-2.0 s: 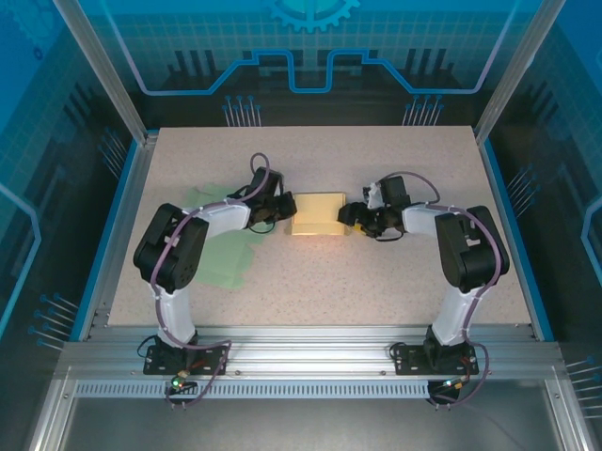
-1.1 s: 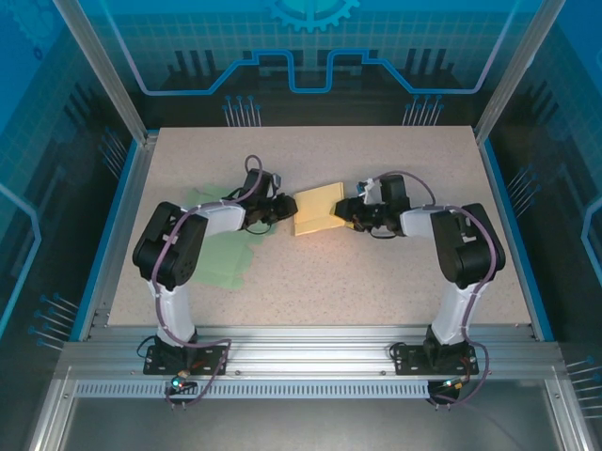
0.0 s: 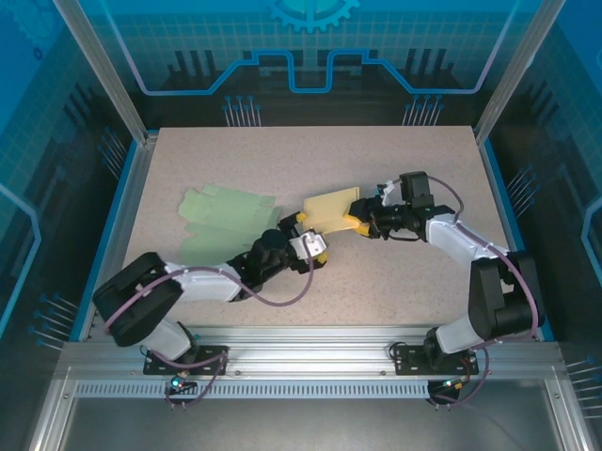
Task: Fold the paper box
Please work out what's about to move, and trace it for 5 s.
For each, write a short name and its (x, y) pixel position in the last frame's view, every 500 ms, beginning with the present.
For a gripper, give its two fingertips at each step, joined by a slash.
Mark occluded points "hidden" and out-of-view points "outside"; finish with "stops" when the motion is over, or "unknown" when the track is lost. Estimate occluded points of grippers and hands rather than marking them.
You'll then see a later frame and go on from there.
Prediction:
yellow paper box: (333, 210) (334, 208) (335, 214) (323, 236) (331, 251) (330, 248) (329, 247) (327, 244) (324, 243) stops
robot's left gripper: (307, 219)/(323, 249) (311, 207)/(323, 227) (314, 221)/(319, 230) (302, 236)/(305, 247) (312, 251)/(313, 260) (311, 244)/(313, 261) (314, 239)/(316, 257) (314, 237)/(316, 255) stops
robot's right gripper: (345, 215)/(350, 225) (345, 215)/(351, 225) (343, 211)/(353, 228) (374, 210)/(395, 227) (374, 227)/(408, 229) (360, 237)/(378, 233) (356, 234)/(365, 231) (353, 235)/(356, 234) (352, 234)/(357, 233) (352, 232)/(353, 232) (349, 231)/(350, 231)

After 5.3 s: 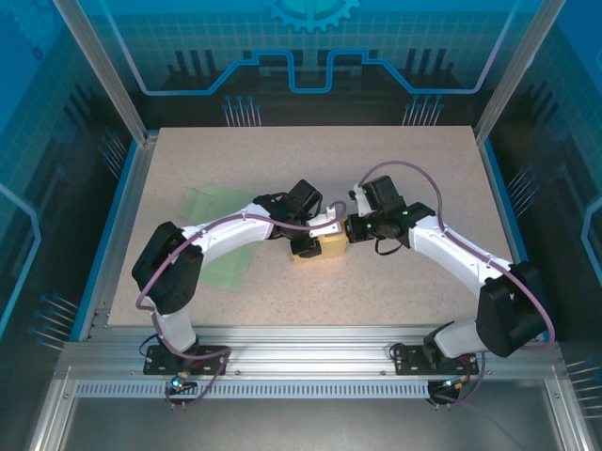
robot's left gripper: (313, 235)/(317, 250) (309, 221)/(316, 242) (275, 222)/(285, 233) (273, 230)/(283, 238) (279, 231)/(284, 235) (286, 230)/(287, 231) (289, 230)/(290, 230) (290, 234)/(290, 234) (289, 237)/(289, 237) (289, 235)/(290, 235) (289, 230)/(289, 230)

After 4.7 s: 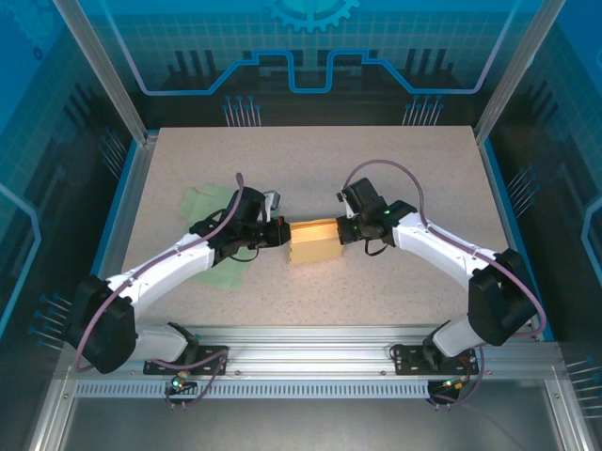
yellow paper box: (314, 241) (313, 240) (312, 240) (312, 241) (311, 242) (310, 242) (309, 242) (322, 238) (328, 238) stops
robot's left gripper: (289, 233)/(289, 233) (288, 229)/(288, 229) (287, 230)/(287, 230) (285, 233)/(285, 232) (283, 236)/(283, 236) (281, 238)/(281, 237) (282, 234)/(282, 234) (297, 229)/(298, 229) (305, 227)/(305, 227) (303, 230)/(304, 230) (302, 232)/(303, 231)
robot's right gripper: (344, 229)/(345, 229) (344, 229)/(344, 229) (341, 229)/(341, 229) (339, 228)/(340, 228) (338, 228)/(339, 228) (336, 229)/(337, 229) (337, 229)/(337, 229) (352, 233)/(352, 233) (358, 235)/(358, 235) stops

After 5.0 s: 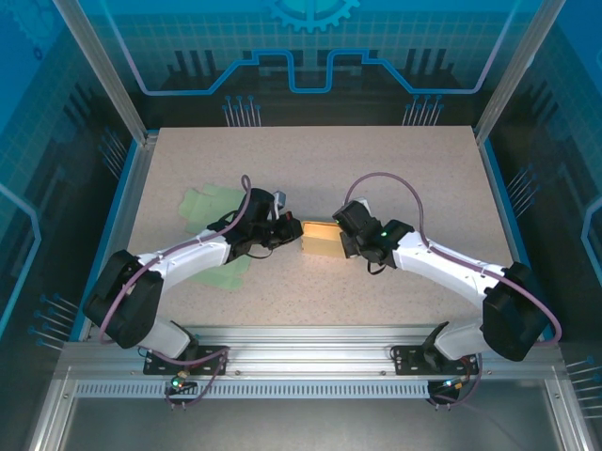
yellow paper box: (327, 240) (323, 247) (323, 247) (323, 247) (323, 247) (325, 246) (327, 245) (329, 244) (331, 244) (335, 243) (340, 247)
robot's left gripper: (302, 231)/(303, 231) (292, 229)/(305, 226) (283, 230)/(299, 229) (291, 232)/(309, 263) (301, 228)/(311, 261) (309, 230)/(315, 248) (311, 234)/(313, 241) (313, 233)/(315, 241) (315, 232)/(318, 242) (315, 230)/(319, 243) (313, 234)/(319, 250)
robot's right gripper: (357, 236)/(358, 236) (354, 235)/(355, 235) (354, 236)/(355, 235) (354, 236)/(355, 236) (354, 236)/(354, 236) (353, 236)/(353, 236) (350, 237)/(358, 235) (351, 223)/(372, 223) (343, 222)/(363, 224) (343, 226)/(360, 229) (346, 240)/(361, 242)

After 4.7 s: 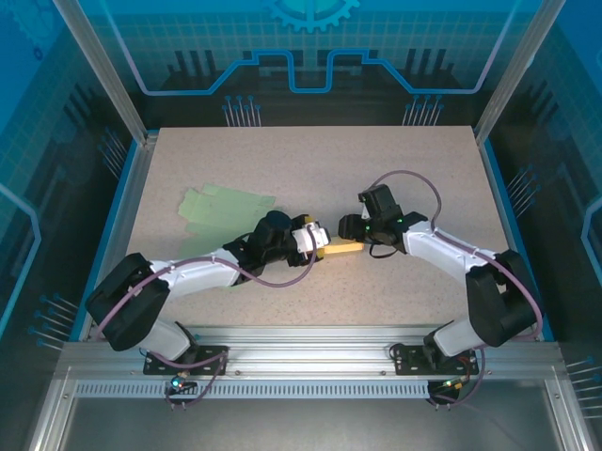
robot's left gripper: (314, 225)/(321, 248) (315, 233)/(321, 250) (320, 228)/(325, 244) (312, 229)/(320, 263) (299, 219)/(312, 248) (306, 217)/(316, 247) (314, 225)/(320, 256) (313, 222)/(320, 252) (309, 225)/(319, 256) (298, 221)/(315, 235) (317, 261)/(326, 262)
robot's right gripper: (343, 229)/(359, 231) (345, 236)/(360, 239) (344, 219)/(365, 221) (363, 228)/(392, 231) (354, 208)/(382, 211) (337, 200)/(356, 203) (326, 207)/(343, 211) (323, 211)/(337, 214) (320, 210)/(341, 214) (326, 205)/(350, 205) (332, 203)/(354, 204)

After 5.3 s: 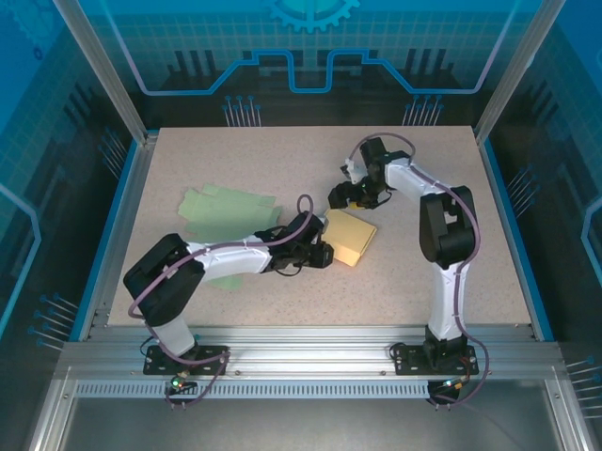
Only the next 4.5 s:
yellow paper box: (343, 236) (343, 236) (343, 234) (341, 230) (342, 228) (342, 227) (340, 227) (340, 227) (341, 225) (342, 219)
robot's left gripper: (322, 256)/(329, 257) (323, 257)/(327, 258) (327, 254)/(328, 254) (327, 246)/(331, 247) (320, 242)/(333, 245) (307, 226)/(330, 234) (297, 212)/(310, 233) (304, 214)/(312, 235) (312, 221)/(314, 231) (314, 218)/(315, 221)
robot's right gripper: (331, 208)/(349, 208) (328, 214)/(342, 215) (324, 213)/(336, 214) (321, 211)/(332, 211) (319, 208)/(342, 209) (329, 189)/(356, 189) (350, 230)/(380, 228) (342, 251)/(371, 244) (343, 247)/(366, 240) (349, 243)/(367, 238)

